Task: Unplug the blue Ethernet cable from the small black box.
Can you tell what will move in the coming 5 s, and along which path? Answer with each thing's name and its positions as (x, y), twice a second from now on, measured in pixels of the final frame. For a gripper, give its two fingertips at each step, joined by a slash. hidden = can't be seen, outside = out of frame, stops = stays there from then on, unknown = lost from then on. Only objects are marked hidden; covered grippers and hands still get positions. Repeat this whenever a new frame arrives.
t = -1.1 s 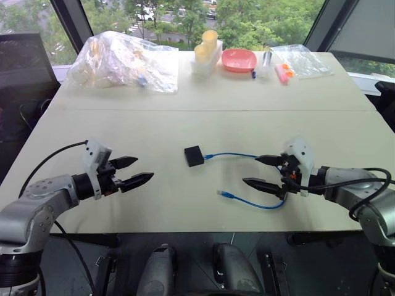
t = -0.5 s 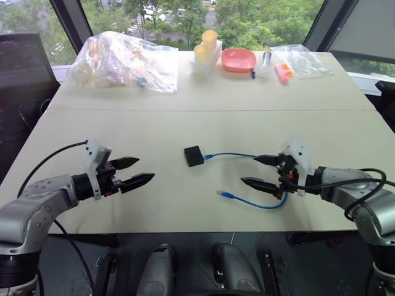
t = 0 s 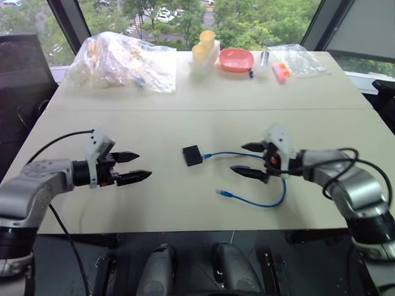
small black box: (192, 155) (192, 155) (190, 147) (190, 114) (185, 111) (183, 113) (170, 107) (160, 101) (155, 100) (157, 104) (156, 104)
blue Ethernet cable: (249, 181) (249, 181) (245, 177) (242, 164) (239, 162) (237, 161) (226, 154) (220, 151) (218, 149) (218, 151) (221, 153)
left gripper: (139, 155)/(152, 173) (144, 160)/(152, 180) (144, 147)/(155, 164) (168, 107)/(178, 115) (180, 102)/(187, 108) (181, 103)/(185, 107) (168, 98)/(172, 101) (157, 91)/(161, 92) (152, 89)/(155, 89) (153, 92)/(157, 93) (152, 93)/(156, 94)
right gripper: (241, 146)/(230, 167) (205, 146)/(202, 166) (203, 149)/(202, 152) (204, 122)/(205, 118) (200, 119)/(201, 115) (205, 123)/(202, 123) (229, 120)/(212, 138) (193, 122)/(178, 127) (178, 113)/(166, 113) (173, 111)/(166, 112) (170, 111)/(167, 112)

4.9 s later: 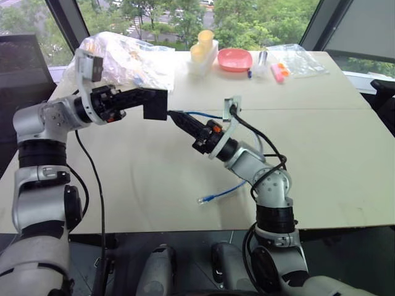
small black box: (156, 104) (156, 104) (169, 102) (148, 90) (160, 97) (166, 103) (167, 103) (172, 96) (157, 89) (185, 114) (189, 121)
blue Ethernet cable: (221, 152) (221, 157) (223, 152) (205, 135) (211, 135) (219, 139) (222, 143) (224, 139) (249, 153) (250, 160) (249, 160)
left gripper: (152, 93)/(156, 94) (152, 93)/(156, 94) (164, 91)/(168, 91) (142, 80)/(145, 80) (154, 87)/(158, 87) (161, 93)/(164, 93) (162, 93)/(165, 93) (167, 86)/(170, 86) (151, 79)/(154, 78) (183, 106)/(188, 109) (189, 113)/(195, 117)
right gripper: (170, 111)/(167, 112) (170, 111)/(167, 112) (198, 113)/(196, 113) (220, 119)/(218, 119) (188, 115)/(186, 114) (183, 109)/(180, 109) (183, 108)/(180, 108) (188, 101)/(186, 101) (239, 111)/(236, 110) (249, 139)/(240, 141) (246, 152)/(229, 154)

